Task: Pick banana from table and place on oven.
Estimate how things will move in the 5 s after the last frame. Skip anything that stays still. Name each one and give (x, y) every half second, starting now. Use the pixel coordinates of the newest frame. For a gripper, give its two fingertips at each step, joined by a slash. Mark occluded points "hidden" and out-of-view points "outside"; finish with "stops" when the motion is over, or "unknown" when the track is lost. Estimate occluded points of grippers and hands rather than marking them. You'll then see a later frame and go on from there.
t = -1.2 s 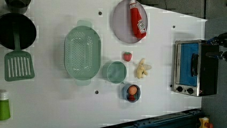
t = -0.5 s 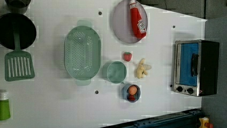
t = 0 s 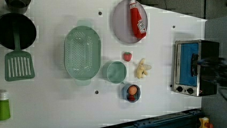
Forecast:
peeled toy banana: (143, 69) (143, 69) (143, 69) (143, 69) (144, 68) (144, 64) (141, 61) (139, 61) stops
black robot gripper: (194, 63)/(205, 74) (155, 64)/(165, 74) (143, 63)/(153, 73) (132, 70)/(141, 77) (135, 71)/(139, 74) (147, 68)/(150, 71) (180, 71)/(183, 73) (214, 72)/(216, 75) (217, 72)/(219, 75) (216, 74)/(218, 76) (219, 73)/(221, 74)

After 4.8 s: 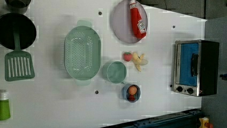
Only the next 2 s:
black robot gripper: (219, 76)/(221, 78) (218, 68)/(219, 69) (220, 62)/(221, 63) outside outside

